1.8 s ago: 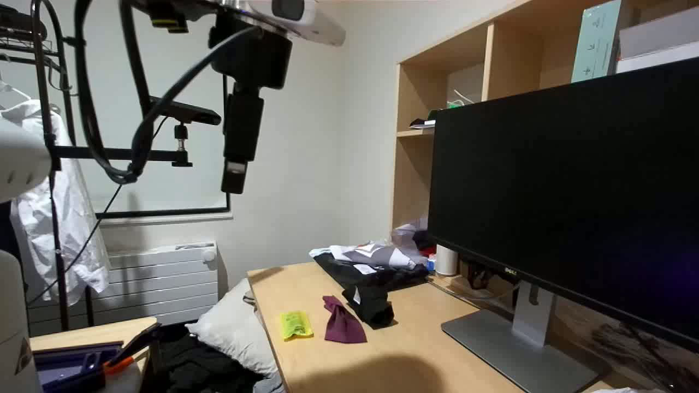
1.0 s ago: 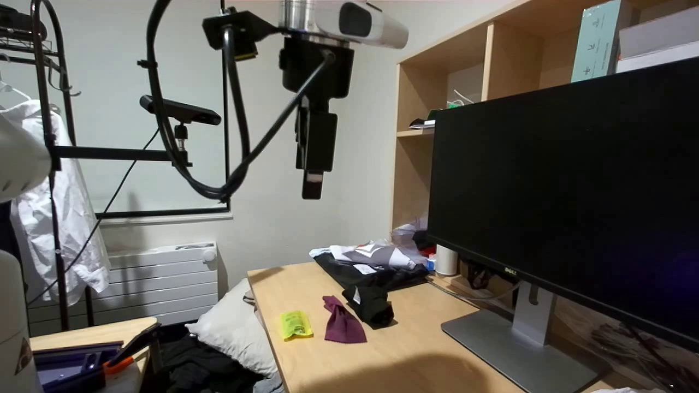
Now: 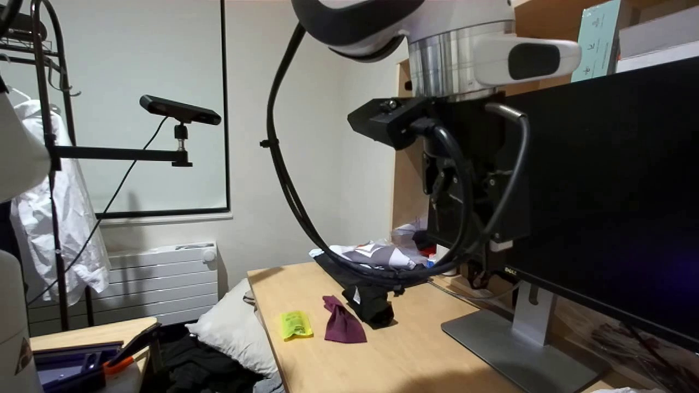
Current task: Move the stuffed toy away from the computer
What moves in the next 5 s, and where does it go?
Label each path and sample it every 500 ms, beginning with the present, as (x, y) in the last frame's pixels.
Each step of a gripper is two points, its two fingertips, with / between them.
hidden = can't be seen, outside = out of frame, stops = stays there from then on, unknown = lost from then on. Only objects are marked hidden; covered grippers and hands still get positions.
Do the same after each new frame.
gripper: (491, 267)/(448, 232) (495, 274)/(451, 239) (627, 386)/(548, 332) outside outside outside outside outside outside outside outside

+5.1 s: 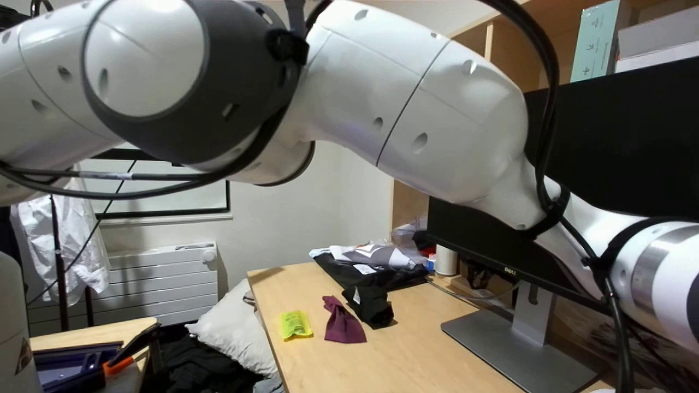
brown and white stuffed toy: hidden hidden hidden hidden hidden hidden (476, 388) (377, 380) (348, 378) (329, 372) (321, 359)
gripper: outside outside outside outside outside outside outside (381, 390)/(374, 385) (374, 392)/(367, 387) (322, 361)/(318, 356) (310, 344)/(307, 339)

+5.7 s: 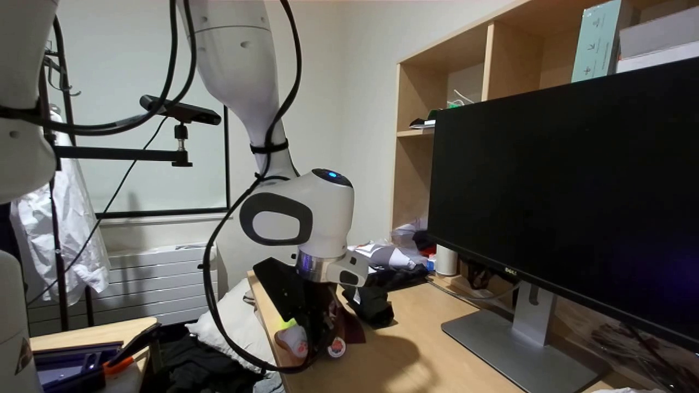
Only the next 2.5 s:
brown and white stuffed toy: (308, 341) (314, 337) (320, 333) stops
gripper: (313, 355)/(302, 338) (320, 356)/(300, 328) (328, 319)/(304, 297) (342, 267)/(314, 249) (355, 228)/(318, 216) (397, 213)/(363, 207)

